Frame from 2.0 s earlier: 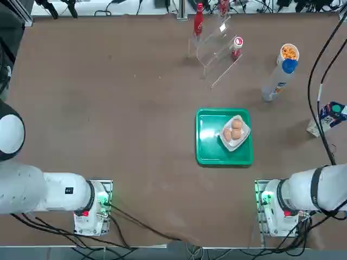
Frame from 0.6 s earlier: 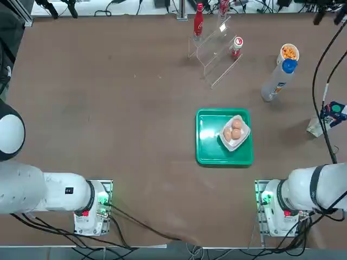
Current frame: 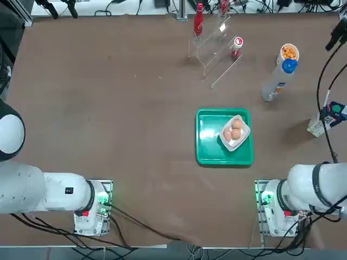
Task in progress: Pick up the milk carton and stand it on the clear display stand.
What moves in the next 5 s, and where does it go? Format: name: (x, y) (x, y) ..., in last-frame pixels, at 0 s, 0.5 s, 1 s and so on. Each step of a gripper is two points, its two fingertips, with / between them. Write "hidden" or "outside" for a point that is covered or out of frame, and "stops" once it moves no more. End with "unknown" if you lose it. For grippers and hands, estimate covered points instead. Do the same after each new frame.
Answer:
blue and white milk carton: (328, 119) (328, 119) (328, 119) (328, 119) (328, 119) (328, 119) (328, 119) (328, 119) (328, 119) (328, 119) (329, 92)
right gripper: (328, 49)/(345, 46) outside outside outside (333, 109)/(345, 113) (333, 111)/(345, 116) (334, 112)/(344, 118) (333, 112)/(342, 119) (331, 114)/(334, 124) (331, 114)/(333, 123) (332, 85)/(336, 95)

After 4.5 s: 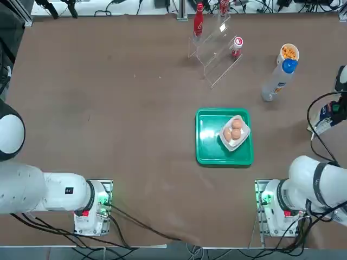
blue and white milk carton: (328, 119) (329, 92) (331, 64) (332, 37) (306, 30) (280, 22) (263, 25) (244, 26) (236, 27) (230, 28) (227, 29)
right gripper: (331, 114)/(333, 123) (332, 85)/(336, 95) (332, 56)/(338, 67) (333, 27)/(340, 38) (306, 19)/(313, 31) (278, 12)/(286, 23) (264, 15)/(270, 24) (242, 17)/(249, 25) (234, 19)/(241, 26) (228, 20)/(235, 26) (225, 20)/(232, 26)

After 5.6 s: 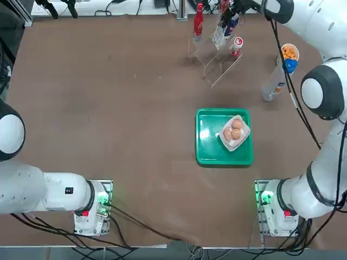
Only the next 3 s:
right gripper: (223, 21)/(230, 25) (223, 11)/(234, 11) outside outside outside outside outside

